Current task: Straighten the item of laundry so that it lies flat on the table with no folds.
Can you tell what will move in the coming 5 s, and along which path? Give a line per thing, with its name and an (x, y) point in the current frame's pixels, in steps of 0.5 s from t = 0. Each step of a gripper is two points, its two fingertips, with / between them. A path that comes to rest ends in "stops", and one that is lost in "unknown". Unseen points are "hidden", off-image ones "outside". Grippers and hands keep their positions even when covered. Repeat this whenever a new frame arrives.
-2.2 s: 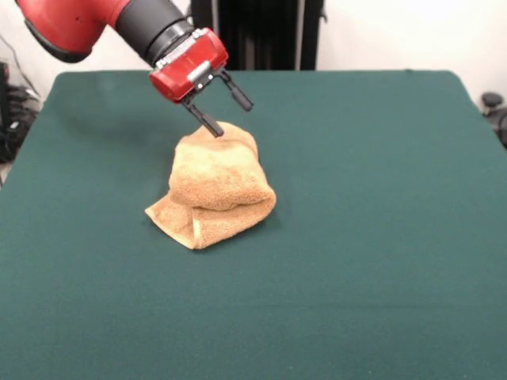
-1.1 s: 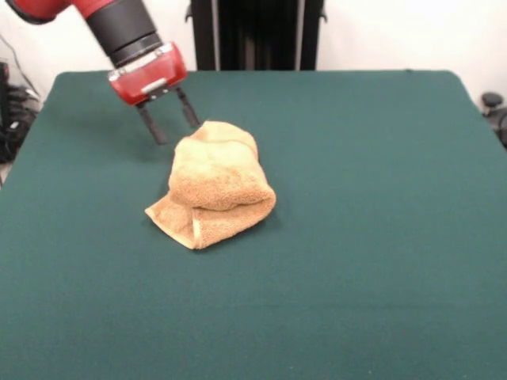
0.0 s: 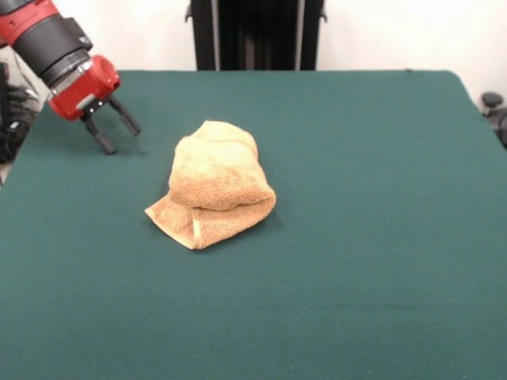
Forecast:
orange towel: (215, 188) (215, 188) (215, 188) (218, 187) (220, 186) (220, 186) (220, 186) (220, 186) (220, 187) (222, 186) (226, 182)
gripper: (139, 131)/(120, 145) (140, 144)/(122, 158) (147, 177)/(125, 189) (181, 202)/(156, 214) (187, 203)/(164, 215) (186, 206)/(164, 218) (185, 207)/(163, 218) (188, 209)/(165, 220) (177, 216)/(177, 216) (179, 217)/(179, 217) (191, 215)/(190, 216)

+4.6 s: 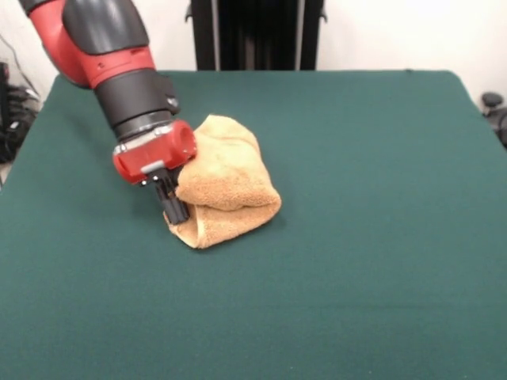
gripper: (187, 217)/(187, 217) (193, 214)/(185, 216) (187, 210)/(159, 216) (186, 211)/(158, 216) (180, 199)/(154, 203) (168, 181)/(144, 183) (176, 174)/(154, 177) (188, 183)/(166, 185) (207, 192)/(184, 194) (214, 193)/(191, 196) (207, 193)/(186, 195)

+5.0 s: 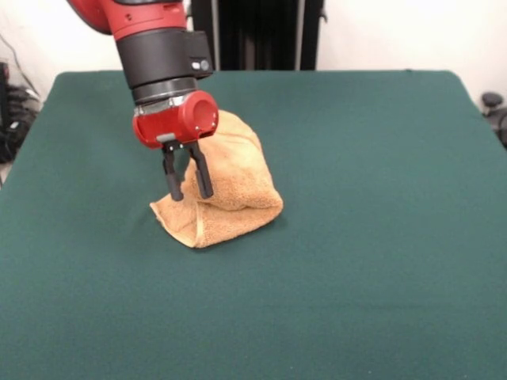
orange towel: (223, 184) (224, 184) (231, 186) (237, 187) (241, 188) stops
gripper: (207, 193)/(186, 195) (212, 189)/(193, 191) (241, 194)/(221, 196) (264, 197)/(243, 199) (280, 201)/(259, 201) (309, 198)/(287, 198) (345, 194)/(322, 194) (346, 185)/(323, 184) (331, 120)/(305, 122) (227, 112)/(207, 115) (156, 120)/(143, 126)

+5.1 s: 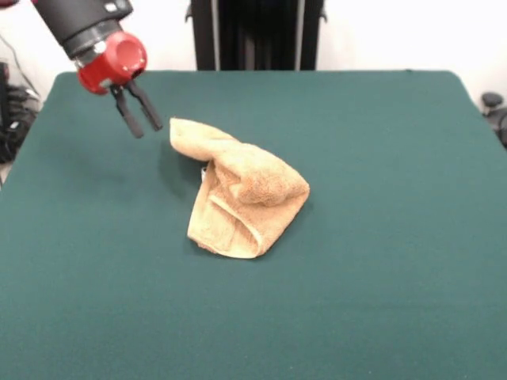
orange towel: (241, 190) (242, 191) (245, 189) (244, 190) (243, 190) (243, 190) (243, 190) (245, 189) (246, 190) (247, 189) (253, 178)
gripper: (160, 126)/(146, 132) (221, 164)/(200, 173) (257, 172)/(236, 182) (246, 165)/(229, 171) (239, 152)/(223, 158) (268, 148)/(250, 156) (292, 166)/(267, 177) (296, 192)/(277, 202) (308, 200)/(290, 210) (313, 189)/(296, 199) (312, 158)/(294, 165)

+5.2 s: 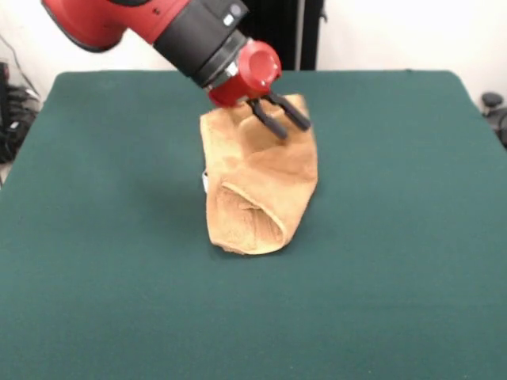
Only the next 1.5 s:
gripper: (309, 127)/(291, 133) (305, 90)/(289, 93) (265, 106)/(245, 109) (209, 115)/(182, 119)

